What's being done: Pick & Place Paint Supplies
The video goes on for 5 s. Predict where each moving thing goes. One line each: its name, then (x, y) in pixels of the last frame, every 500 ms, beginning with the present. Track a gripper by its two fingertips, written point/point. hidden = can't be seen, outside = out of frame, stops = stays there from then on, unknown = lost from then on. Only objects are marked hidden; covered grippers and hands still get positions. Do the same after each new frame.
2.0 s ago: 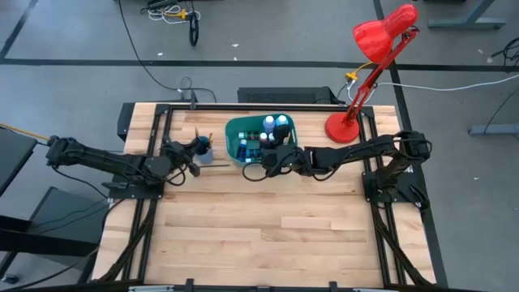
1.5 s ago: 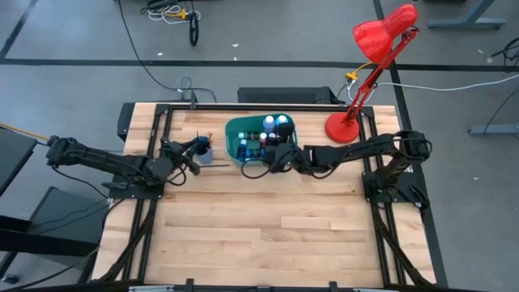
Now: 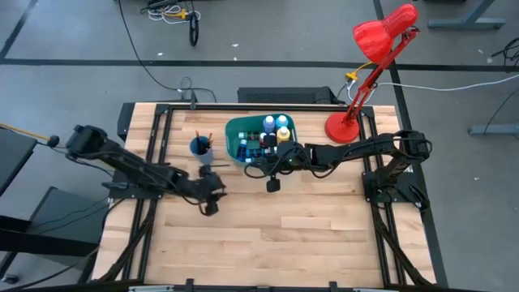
robot's left gripper: (226, 188)/(227, 195) (236, 175)/(239, 184) (233, 163)/(238, 172) (232, 159)/(238, 168) (234, 163)/(239, 171) (241, 181)/(244, 189) (219, 183)/(223, 190) (212, 180)/(216, 188) (211, 175)/(215, 183) (212, 175)/(216, 183) (217, 175)/(220, 184)
robot's right gripper: (250, 164)/(250, 164) (250, 164)/(249, 164) (250, 165)/(250, 164) (250, 165)/(250, 164) (250, 165)/(250, 164) (252, 167)/(252, 165) (249, 180)/(248, 173) (236, 189)/(235, 183) (236, 161)/(237, 155) (229, 171)/(229, 164) (228, 172)/(229, 166)

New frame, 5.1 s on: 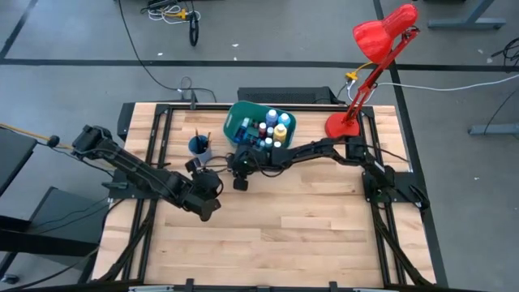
robot's left gripper: (217, 175)/(220, 183) (216, 176)/(220, 184) (217, 176)/(221, 185) (223, 174)/(228, 182) (236, 174)/(237, 183) (231, 159)/(232, 167) (232, 159)/(233, 166) (231, 154)/(234, 161) (232, 162)/(235, 169) stops
robot's right gripper: (229, 171)/(230, 164) (230, 166)/(231, 160) (242, 172)/(242, 165) (269, 173)/(269, 166) (296, 157)/(299, 151) (290, 166)/(292, 159) stops

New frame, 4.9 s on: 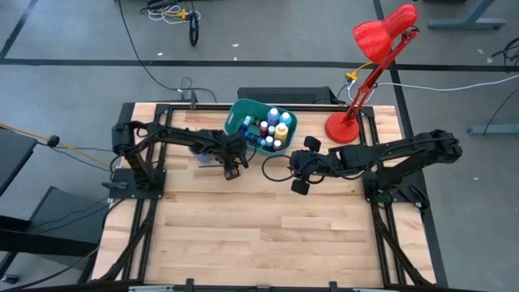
robot's left gripper: (234, 159)/(236, 166) (235, 159)/(236, 167) (234, 162)/(234, 171) (231, 161)/(234, 169) (231, 160)/(233, 169) (232, 163)/(233, 170) (236, 169)/(236, 169) (242, 175)/(242, 175) (232, 152)/(232, 152) (215, 126)/(215, 126) (208, 129)/(209, 129)

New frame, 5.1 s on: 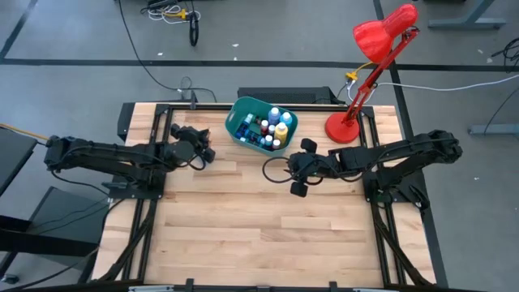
robot's left gripper: (208, 130)/(209, 130) (206, 129)/(209, 132) (197, 130)/(200, 134) (187, 150)/(187, 155) (190, 166)/(190, 171) (200, 166)/(200, 171) stops
robot's right gripper: (285, 170)/(286, 163) (282, 169)/(284, 162) (275, 179)/(275, 172) (290, 176)/(288, 168) (312, 166)/(311, 158) (320, 171)/(320, 163) (321, 176)/(320, 168) stops

